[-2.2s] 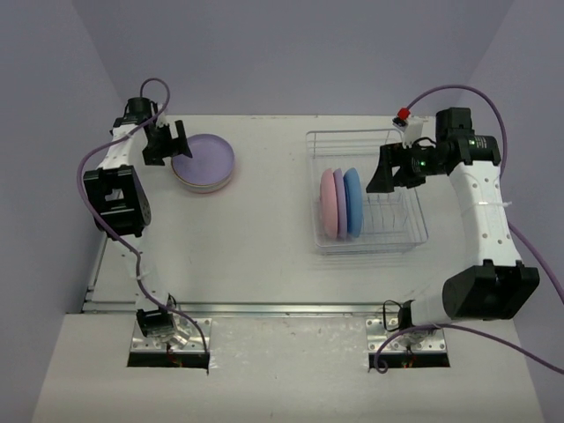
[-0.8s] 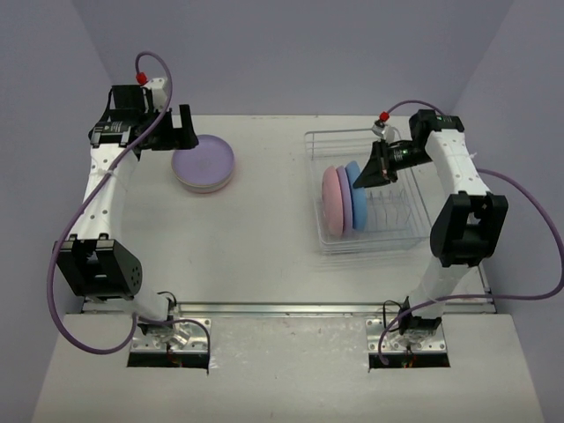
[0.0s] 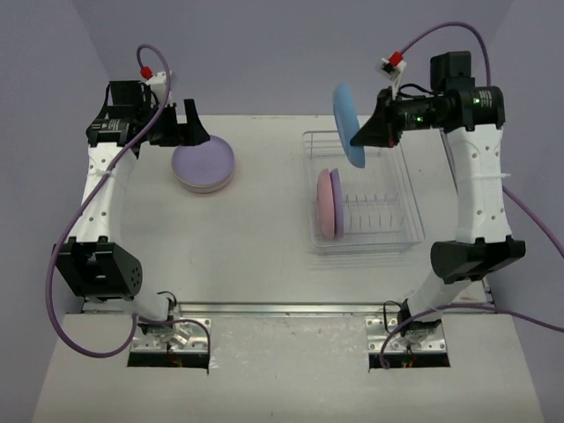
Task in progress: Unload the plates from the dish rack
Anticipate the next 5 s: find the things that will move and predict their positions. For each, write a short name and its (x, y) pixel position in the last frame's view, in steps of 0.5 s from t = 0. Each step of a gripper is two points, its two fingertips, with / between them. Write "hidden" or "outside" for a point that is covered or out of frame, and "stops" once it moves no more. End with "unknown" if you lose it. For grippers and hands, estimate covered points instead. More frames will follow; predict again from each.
blue plate: (349, 126) (293, 150) (266, 152) (260, 156) (216, 144) (204, 153) (199, 160) stops
purple plate: (337, 204) (337, 204) (337, 204) (337, 204) (337, 204) (337, 204) (337, 204) (337, 204) (337, 204) (337, 201) (344, 167)
robot's left gripper: (183, 136)/(210, 138) (188, 114)/(215, 122) (226, 150)/(235, 155) (226, 148)/(226, 148) (190, 148)/(190, 148) (179, 160)/(179, 160) (164, 163)/(185, 157) (162, 124)/(189, 123) (170, 130)/(197, 132) stops
robot's right gripper: (352, 142)/(352, 142) (304, 190)/(304, 190) (283, 185)/(283, 185) (296, 197)/(289, 173) (355, 173)/(379, 145) (367, 192)/(390, 185) (358, 191)/(367, 190) (339, 194)/(346, 195) (335, 196)/(338, 197) (335, 194)/(335, 194) (353, 162)/(353, 162)

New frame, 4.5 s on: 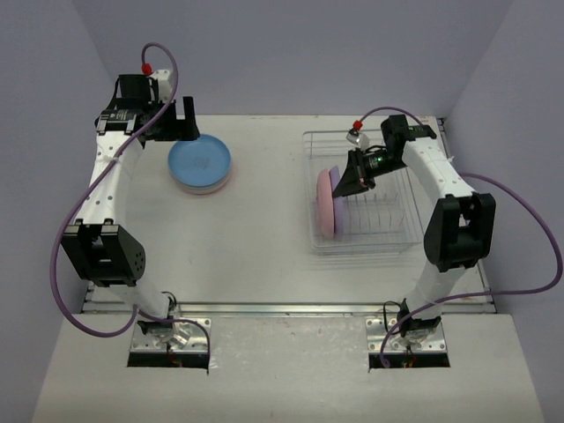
purple plate: (337, 201) (344, 167) (360, 127) (303, 129) (265, 170) (258, 170) (246, 167) (205, 149) (198, 159) stops
robot's left gripper: (170, 133)/(200, 135) (170, 133)/(201, 135) (174, 129)/(203, 130) (174, 116)/(205, 118) (197, 128)/(218, 136) (225, 159)/(229, 161) (219, 154)/(219, 154) (179, 149)/(179, 149) (160, 160)/(180, 154) (141, 128)/(171, 126) (147, 144)/(178, 145)
robot's right gripper: (334, 195)/(334, 195) (350, 168)/(350, 168) (365, 135)/(365, 135) (309, 171)/(309, 171) (289, 198)/(289, 198) (282, 199)/(282, 199) (296, 211)/(283, 184) (344, 168)/(368, 141) (341, 194)/(362, 180) (330, 193)/(346, 192) (326, 189)/(335, 190)

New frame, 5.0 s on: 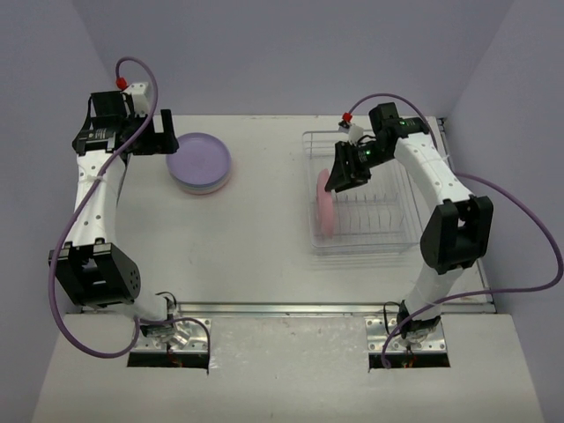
pink plate: (326, 204) (324, 204) (325, 200) (330, 176) (328, 154) (313, 172) (298, 184) (282, 189) (266, 174) (216, 148) (198, 152)
robot's left gripper: (147, 145)/(179, 146) (150, 146)/(181, 146) (151, 146)/(182, 146) (154, 141)/(185, 141) (168, 132)/(197, 134) (176, 124)/(206, 127) (231, 137)/(253, 151) (251, 160)/(255, 163) (239, 153)/(239, 153) (173, 140)/(173, 140) (170, 148)/(172, 148)
robot's right gripper: (326, 189)/(334, 190) (323, 192)/(324, 192) (323, 193)/(323, 193) (338, 169)/(338, 169) (344, 135)/(344, 135) (325, 188)/(325, 188) (317, 207)/(317, 207) (301, 216)/(301, 216) (312, 222)/(298, 205) (328, 199)/(327, 166) (340, 207)/(350, 173)

